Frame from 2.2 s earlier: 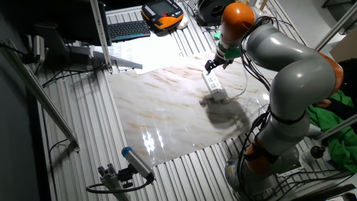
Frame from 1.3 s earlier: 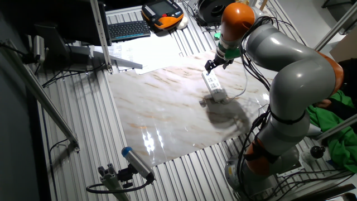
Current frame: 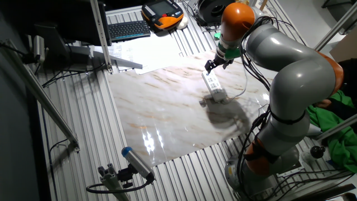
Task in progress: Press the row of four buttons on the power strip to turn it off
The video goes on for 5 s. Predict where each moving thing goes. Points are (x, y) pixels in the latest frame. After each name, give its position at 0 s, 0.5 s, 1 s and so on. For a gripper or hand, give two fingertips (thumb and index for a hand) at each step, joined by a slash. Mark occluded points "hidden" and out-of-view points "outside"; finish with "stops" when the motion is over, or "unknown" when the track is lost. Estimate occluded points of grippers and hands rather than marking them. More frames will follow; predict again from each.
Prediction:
robot gripper: (209, 73)/(224, 69) (211, 74)/(222, 69) (214, 74)/(219, 70) (215, 73)/(216, 71) (216, 73)/(215, 70) (216, 73)/(215, 70) (216, 73)/(215, 70) (216, 73)/(216, 71) (216, 73)/(217, 71) (217, 74)/(218, 72) (219, 78)/(220, 76)
human hand on the left: (317, 103)/(313, 105) (316, 98)/(311, 99) (316, 96)/(310, 96) stops

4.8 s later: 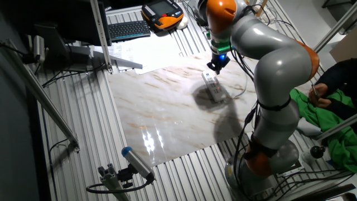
robot gripper: (218, 75)/(219, 73) (220, 82)/(221, 80) (220, 84)/(221, 82) (221, 86)/(223, 84) (221, 88)/(222, 86) (221, 89)/(222, 87) stops

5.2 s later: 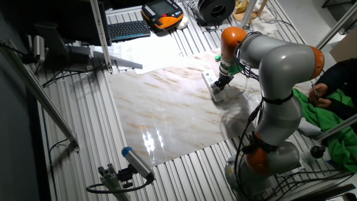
robot gripper: (221, 90)/(222, 88) (219, 87)/(220, 85) (218, 86)/(219, 84) (217, 86)/(218, 84) (218, 84)/(219, 83) (219, 83)/(220, 81) (215, 81)/(216, 79) (214, 80)/(215, 78) (214, 78)/(215, 77) (213, 76)/(214, 74) (212, 75)/(214, 74)
human hand on the right: (315, 90)/(312, 88) (315, 90)/(312, 88) (315, 90)/(312, 88) (315, 90)/(312, 88) (315, 91)/(312, 88) (315, 92)/(311, 89) (320, 85)/(316, 82) outside outside (334, 84)/(331, 82) (329, 85)/(326, 82)

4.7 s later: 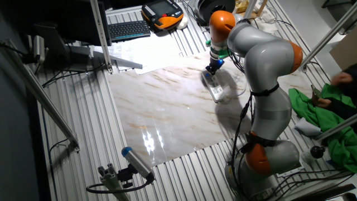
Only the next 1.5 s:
human hand on the right: (334, 84)/(331, 82) (326, 86)/(323, 83) (318, 87)/(315, 85) (313, 88)/(310, 85)

